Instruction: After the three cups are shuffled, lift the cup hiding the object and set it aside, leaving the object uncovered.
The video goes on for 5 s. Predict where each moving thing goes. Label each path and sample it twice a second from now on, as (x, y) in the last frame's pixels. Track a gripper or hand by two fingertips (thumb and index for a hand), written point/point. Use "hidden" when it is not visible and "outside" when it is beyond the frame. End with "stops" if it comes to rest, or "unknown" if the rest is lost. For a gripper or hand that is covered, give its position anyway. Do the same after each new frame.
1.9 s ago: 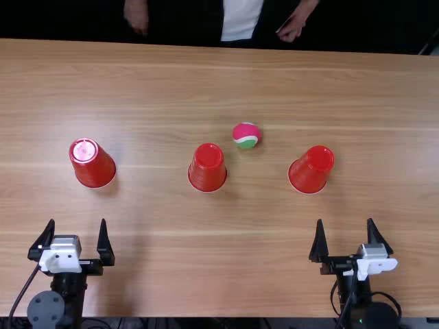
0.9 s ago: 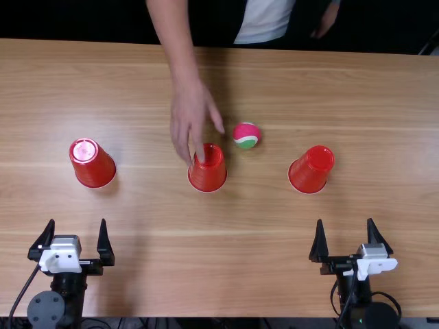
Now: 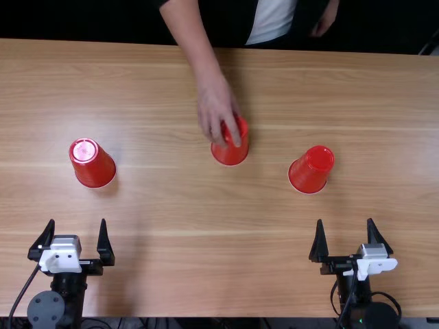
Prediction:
red plastic cup: (93, 164) (93, 164) (93, 164) (93, 164) hidden (206, 154) (211, 170) stops
red plastic cup: (230, 141) (209, 166) (207, 168) (207, 168) (170, 180) (117, 168) (101, 158) (101, 158) (119, 144) (187, 133) (279, 144)
red plastic cup: (311, 170) (311, 170) (311, 170) (311, 170) (311, 170) (311, 170) (311, 170) (311, 170) (286, 194) (207, 207) (115, 185)
hand on the left: (240, 118)/(238, 145) (218, 144)/(212, 173) (154, 115)/(141, 139) (109, 110)/(93, 137) (142, 102)/(137, 120) (175, 113)/(195, 130) (183, 138)/(211, 156) (146, 103)/(140, 124) (139, 91)/(128, 117) (180, 98)/(188, 119) (251, 122)/(281, 133)
hand on the right: (312, 34)/(318, 36) (315, 38)/(323, 39) (281, 54)/(285, 69) (226, 108)/(225, 129) (168, 130)/(168, 161) (107, 110)/(111, 150) (94, 95)/(90, 135) (217, 84)/(218, 112) (256, 131)/(264, 160) (201, 156)/(208, 191) (112, 128)/(108, 167)

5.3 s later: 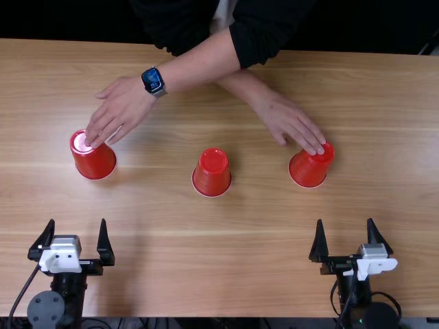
hand on the left: (283, 143)/(314, 154) (241, 95)/(261, 98) (142, 25)/(138, 32) (155, 39)/(151, 43) (157, 39)/(153, 43) (158, 38)/(155, 43) (159, 38)/(155, 43) stops
hand on the right: (96, 96)/(86, 136) (145, 65)/(134, 88) (305, 33)/(313, 34) (301, 47)/(307, 49) stops
robot's left gripper: (56, 219)/(104, 219) (56, 219)/(104, 219) (56, 219)/(104, 219) (50, 213)/(100, 213) (31, 193)/(88, 193) (27, 192)/(85, 190) (32, 191)/(88, 189) (36, 197)/(90, 194) (38, 198)/(92, 195) stops
robot's right gripper: (320, 219)/(368, 217) (320, 219)/(368, 217) (320, 219)/(368, 217) (332, 217)/(384, 216) (359, 195)/(418, 197) (360, 178)/(417, 182) (346, 181)/(397, 183) (333, 183)/(383, 180) (318, 162)/(364, 158) (307, 149)/(349, 145) (299, 158)/(338, 154)

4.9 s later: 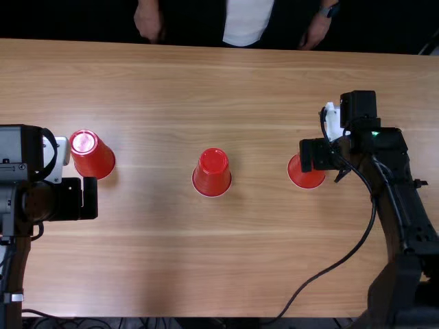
red plastic cup: (310, 164) (310, 165) (305, 165) (321, 173) (338, 180) (353, 189) (357, 196) (351, 190) (346, 189) stops
robot's left gripper: (40, 198)/(93, 195) (40, 198)/(93, 195) (40, 198)/(93, 195) (40, 198)/(93, 195) (39, 198)/(93, 195) (36, 203)/(91, 201) (36, 207)/(91, 204) (36, 207)/(91, 204) (36, 207)/(91, 204) (36, 211)/(91, 208) (36, 216)/(91, 214)
robot's right gripper: (300, 155)/(341, 151) (297, 161)/(335, 158) (294, 162)/(317, 159) (302, 149)/(327, 145) (315, 158)/(343, 153) (346, 192)/(373, 193) (347, 186)/(373, 188) (340, 187)/(369, 188) (337, 186)/(375, 187) (329, 162)/(374, 158) (305, 193)/(350, 188)

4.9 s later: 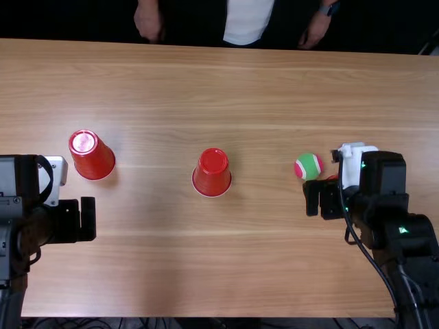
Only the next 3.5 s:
robot's left gripper: (37, 214)/(91, 211) (37, 228)/(92, 225) (43, 246)/(96, 243) (44, 240)/(96, 238) (47, 217)/(99, 217) (51, 210)/(101, 211) (56, 216)/(104, 217) (57, 217)/(105, 218)
robot's right gripper: (304, 185)/(349, 179) (313, 209)/(360, 204) (316, 230)/(365, 224) (328, 245)/(378, 240) (333, 234)/(385, 230) (341, 218)/(395, 217) (325, 217)/(373, 217) (325, 217)/(373, 217)

